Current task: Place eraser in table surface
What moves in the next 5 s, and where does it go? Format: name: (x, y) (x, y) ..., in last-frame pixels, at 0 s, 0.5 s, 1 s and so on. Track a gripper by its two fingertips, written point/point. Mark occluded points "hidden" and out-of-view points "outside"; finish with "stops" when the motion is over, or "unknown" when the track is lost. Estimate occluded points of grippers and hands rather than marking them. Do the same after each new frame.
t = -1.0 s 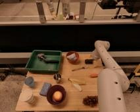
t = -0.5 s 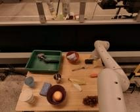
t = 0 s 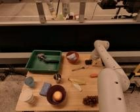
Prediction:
black eraser: (89, 62) (89, 61) (89, 61) (89, 60) (89, 59) (89, 59) (89, 58) (88, 59) (87, 60) (91, 65) (90, 69)
robot's right gripper: (93, 64)/(89, 58) (92, 63)/(90, 59) (91, 61)/(91, 61) (92, 60)/(91, 59) (93, 56)/(93, 55) (93, 56)/(92, 55) (91, 57)/(91, 56) (90, 57)/(90, 57) (89, 58)/(89, 58) (93, 64)/(93, 63) (92, 68)/(91, 67)

